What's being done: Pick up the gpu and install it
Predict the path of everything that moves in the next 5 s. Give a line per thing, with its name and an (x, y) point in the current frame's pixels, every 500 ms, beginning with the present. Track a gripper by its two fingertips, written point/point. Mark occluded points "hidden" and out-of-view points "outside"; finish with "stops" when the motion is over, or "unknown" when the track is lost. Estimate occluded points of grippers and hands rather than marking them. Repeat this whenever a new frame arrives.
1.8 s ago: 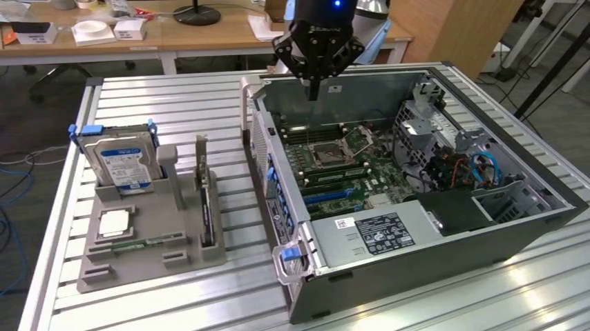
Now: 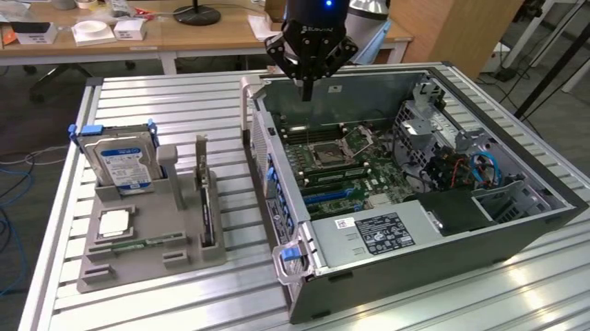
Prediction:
gripper: (304, 99)/(304, 99) (302, 99)/(302, 99) (300, 99)/(300, 99) (297, 99)/(297, 99) (295, 99)/(294, 99) (292, 100)/(292, 100) (289, 100)/(289, 100) (287, 100)/(287, 100) stops

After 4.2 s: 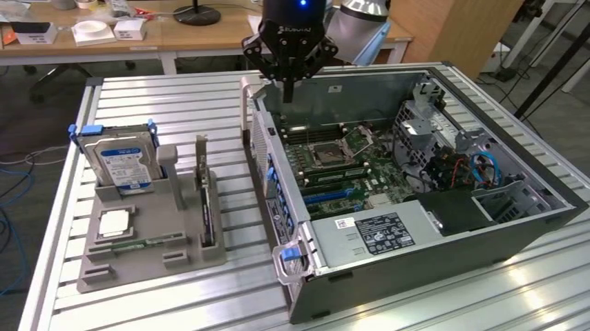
gripper: (286, 100)/(286, 100) (284, 100)/(284, 100) (284, 100)/(283, 100) (282, 101)/(281, 101) (280, 101)/(280, 101) (279, 101)/(278, 101) (277, 101)/(277, 101) (275, 101)/(275, 101) (273, 101)/(273, 101) stops

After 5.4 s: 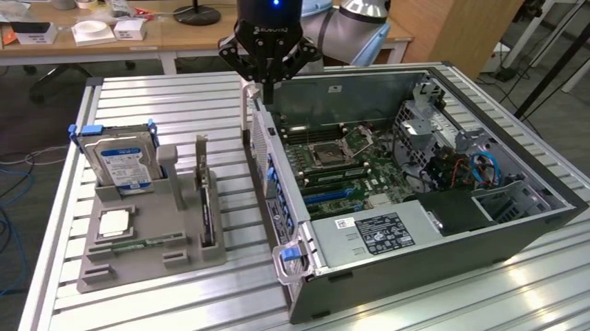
gripper: (267, 102)/(266, 102) (264, 102)/(264, 102) (262, 102)/(262, 102) (259, 103)/(259, 103) (257, 103)/(256, 103) (254, 103)/(254, 103) (251, 103)/(251, 103) (249, 103)/(248, 103) (246, 104)/(246, 104) (243, 104)/(242, 104) (239, 104)/(239, 104)

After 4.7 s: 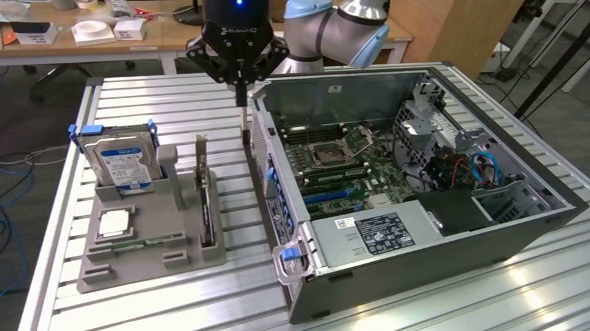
gripper: (241, 104)/(241, 104) (238, 104)/(238, 104) (234, 105)/(234, 105) (231, 106)/(231, 106) (226, 107)/(225, 107) (221, 109)/(221, 109) (217, 112)/(217, 112) (214, 115)/(213, 115) (210, 117)/(210, 118) (205, 119)/(205, 119) (199, 120)/(199, 120)

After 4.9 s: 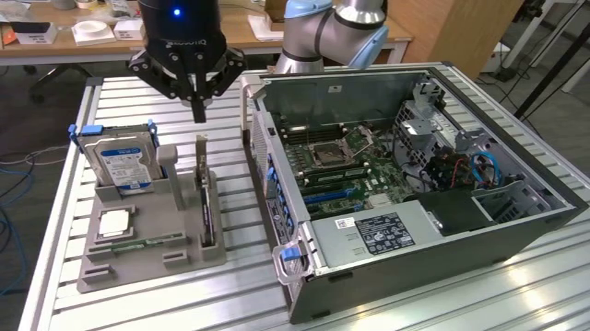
gripper: (201, 120)/(200, 120) (195, 121)/(194, 121) (194, 121)/(194, 121) (194, 121)/(194, 121) (194, 121)/(194, 121) (199, 121)/(188, 121) (206, 120)/(181, 121) (212, 118)/(174, 121) stops

